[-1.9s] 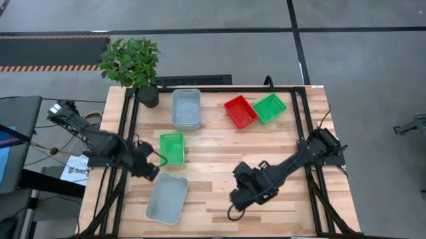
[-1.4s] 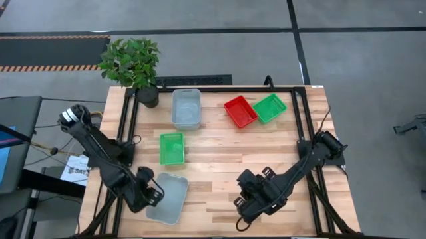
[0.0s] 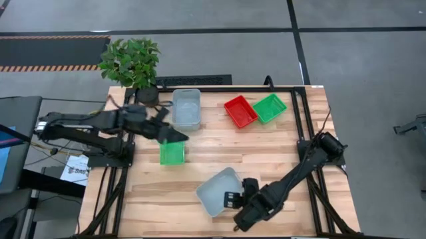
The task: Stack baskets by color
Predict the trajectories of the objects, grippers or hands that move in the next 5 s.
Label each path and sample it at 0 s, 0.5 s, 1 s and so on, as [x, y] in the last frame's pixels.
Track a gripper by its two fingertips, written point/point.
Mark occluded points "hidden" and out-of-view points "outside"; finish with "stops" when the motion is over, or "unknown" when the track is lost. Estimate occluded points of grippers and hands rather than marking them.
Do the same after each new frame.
gray plastic basket: [220, 192] [224, 189] [227, 185] [230, 182] [226, 176] [222, 171] [210, 142] [194, 98] [189, 92] [188, 97] [187, 101]
robot's left gripper: [188, 138]/[188, 139] [173, 126]/[172, 127] [173, 127]/[172, 128] [172, 131]/[170, 133] [171, 128]/[169, 130] [169, 130]/[168, 131] [148, 119]/[143, 121] [141, 111]/[137, 113] [141, 99]/[139, 100] stops
robot's right gripper: [233, 200]/[241, 201] [235, 196]/[243, 198] [238, 158]/[246, 159] [233, 158]/[242, 157] [241, 182]/[249, 183] [242, 183]/[242, 183] [224, 140]/[224, 140] [204, 94]/[204, 94] [196, 93]/[196, 93] [196, 99]/[196, 99] [196, 100]/[197, 100]

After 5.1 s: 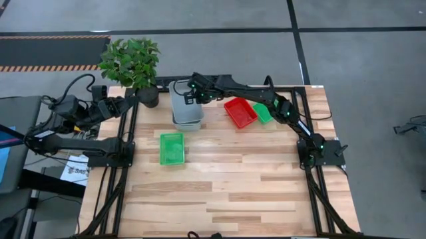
gray plastic basket: [186, 102] [185, 103] [185, 104] [186, 106] [187, 107] [188, 108] [189, 108] [189, 109] [188, 110] [189, 116] [189, 116]
gray plastic basket: [186, 110] [187, 110] [187, 111] [187, 111] [188, 112] [189, 113] [190, 114] [190, 114] [190, 114] [190, 119] [190, 119]
robot's left gripper: [141, 97]/[139, 97] [141, 97]/[139, 97] [141, 97]/[139, 97] [141, 97]/[139, 97] [141, 97]/[139, 97] [141, 97]/[139, 97] [141, 97]/[139, 97] [142, 99]/[141, 99] [142, 100]/[143, 100] [143, 102]/[144, 103] [139, 135]/[142, 136]
robot's right gripper: [196, 100]/[197, 100] [196, 100]/[199, 100] [193, 101]/[199, 100] [198, 101]/[199, 101] [197, 101]/[200, 101] [199, 99]/[200, 99] [201, 104]/[202, 104] [199, 96]/[205, 95] [188, 85]/[192, 84] [185, 85]/[189, 84] [191, 140]/[195, 137]

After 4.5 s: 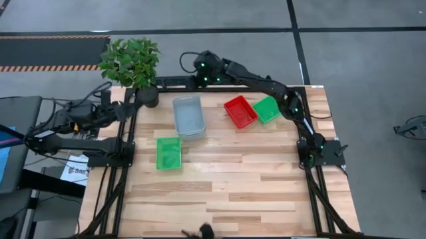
green plastic basket: [168, 153] [168, 153] [168, 153] [169, 153] [170, 157] [188, 158] [213, 151] [238, 141] [252, 129] [260, 115] [268, 102]
robot's left gripper: [143, 102]/[144, 103] [139, 135]/[142, 136] [142, 141]/[146, 143] [143, 141]/[147, 142] [143, 140]/[147, 142] [143, 140]/[147, 141] [144, 139]/[148, 141] [153, 136]/[155, 137] [153, 133]/[156, 134] stops
robot's right gripper: [185, 85]/[189, 84] [191, 140]/[195, 137] [177, 160]/[184, 157] [177, 156]/[183, 154] [180, 155]/[180, 155] [186, 154]/[186, 154] [223, 155]/[223, 155] [250, 143]/[250, 143] [256, 123]/[256, 123] [273, 105]/[273, 105] [273, 103]/[273, 103]

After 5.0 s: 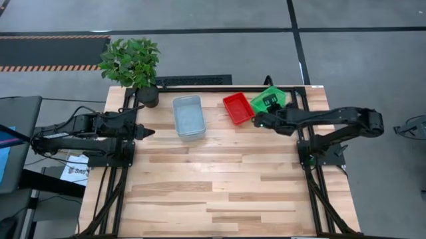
robot's left gripper: [153, 132]/[155, 132] [153, 132]/[155, 132] [153, 132]/[155, 132] [153, 131]/[155, 132] [153, 132]/[155, 133] [156, 130]/[158, 131] [133, 108]/[131, 114] [132, 121]/[128, 128] [153, 140]/[149, 146] [162, 146]/[159, 152] [165, 143]/[163, 150]
robot's right gripper: [273, 103]/[273, 103] [268, 105]/[269, 108] [260, 103]/[264, 109] [259, 105]/[264, 109] [251, 108]/[256, 111] [231, 128]/[235, 128] [262, 114]/[261, 109] [282, 122]/[281, 116] [275, 142]/[273, 136] [272, 146]/[270, 139] [270, 149]/[268, 141]

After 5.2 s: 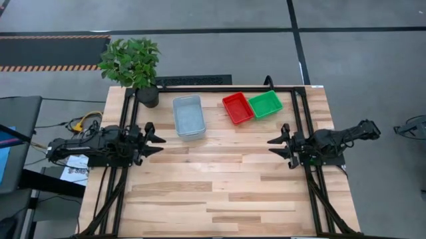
robot's right gripper: [269, 150]/[267, 142] [268, 150]/[267, 142] [269, 139]/[269, 132] stops

